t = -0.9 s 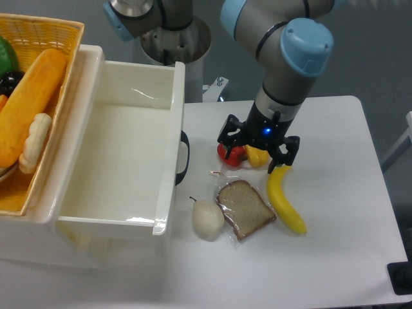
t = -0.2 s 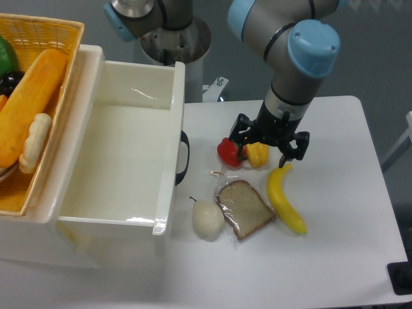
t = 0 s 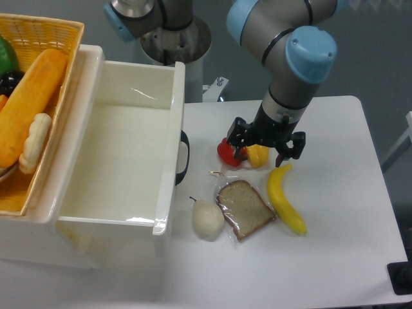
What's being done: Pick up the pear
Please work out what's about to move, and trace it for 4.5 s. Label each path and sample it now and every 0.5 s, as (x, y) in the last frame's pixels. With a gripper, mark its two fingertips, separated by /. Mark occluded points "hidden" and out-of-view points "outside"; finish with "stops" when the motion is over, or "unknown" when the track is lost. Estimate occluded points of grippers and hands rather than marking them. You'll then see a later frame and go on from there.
pale pear: (208, 219) (208, 219) (208, 219) (208, 219) (208, 219) (208, 219) (208, 219) (208, 218) (211, 216) (218, 209)
gripper: (274, 163)/(236, 154) (264, 177)/(228, 183) (244, 189)/(210, 197) (236, 195)/(205, 206) (230, 205)/(200, 218) (226, 206)/(197, 220) (226, 210)/(196, 224) (221, 211)/(195, 222) (219, 212)/(198, 221) (231, 208)/(207, 210)

